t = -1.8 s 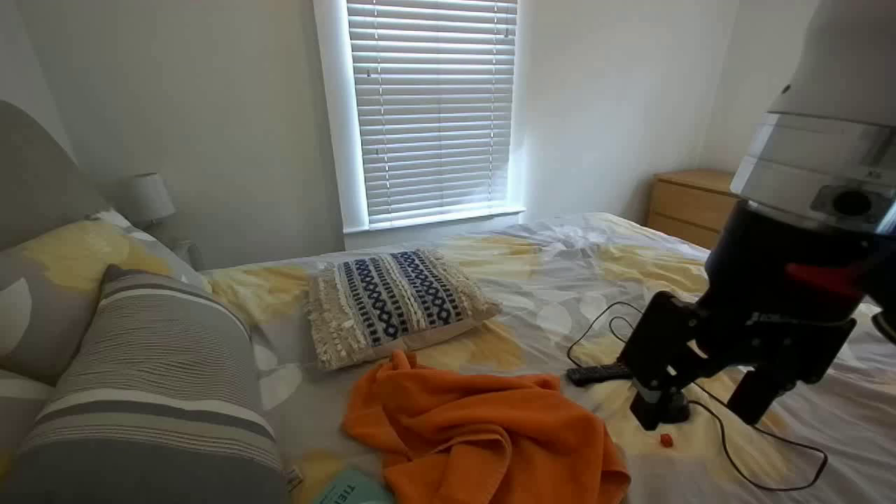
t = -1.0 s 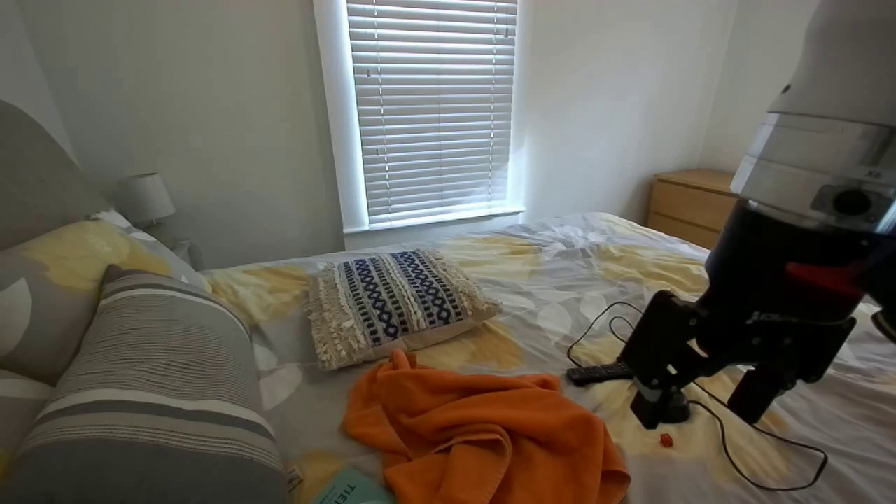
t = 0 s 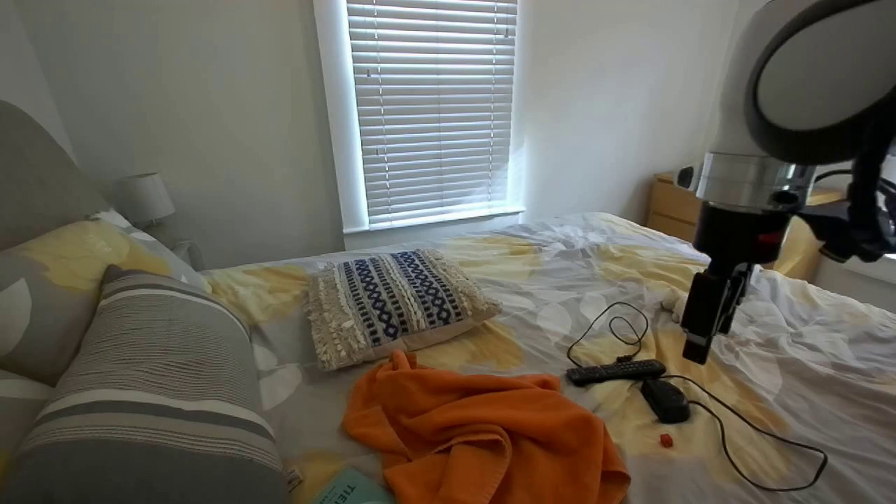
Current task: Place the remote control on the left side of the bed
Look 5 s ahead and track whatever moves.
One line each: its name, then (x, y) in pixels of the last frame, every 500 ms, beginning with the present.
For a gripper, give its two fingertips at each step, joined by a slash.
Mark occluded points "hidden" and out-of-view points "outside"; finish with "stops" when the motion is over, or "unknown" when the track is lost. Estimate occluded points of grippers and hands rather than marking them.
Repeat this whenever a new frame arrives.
gripper: (717, 332)/(696, 360) (688, 326)/(679, 364) (685, 321)/(676, 359) (672, 313)/(669, 351) (661, 319)/(668, 353) (646, 323)/(651, 354) (638, 323)/(642, 353) (633, 332)/(638, 362) (622, 349)/(629, 379) (614, 354)/(625, 384) (613, 360)/(623, 386)

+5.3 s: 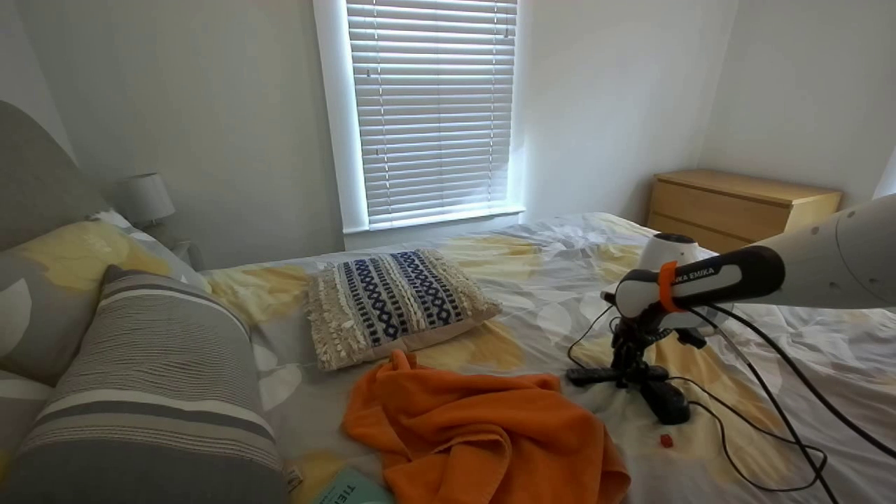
black remote control: (617, 375) (616, 375) (612, 371) (609, 367) (605, 363) (623, 379) (640, 396) (651, 417) (645, 446) (640, 475) hidden
gripper: (616, 371)/(623, 387) (615, 371)/(622, 388) (616, 373)/(623, 390) (616, 374)/(623, 390) (604, 357)/(610, 373) (589, 335)/(601, 349) (612, 359)/(640, 371) (651, 403)/(692, 415) (647, 418)/(691, 429) (621, 485)/(667, 496) outside

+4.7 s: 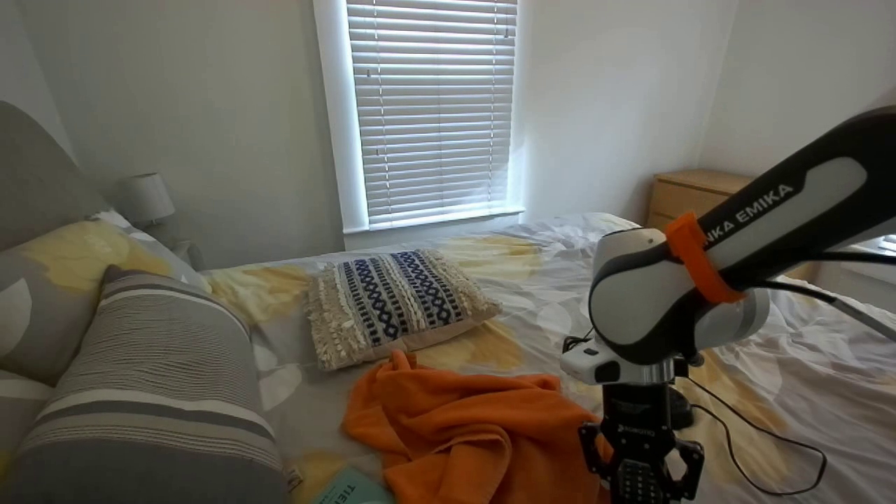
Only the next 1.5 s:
gripper: outside outside outside (625, 469)/(712, 481)

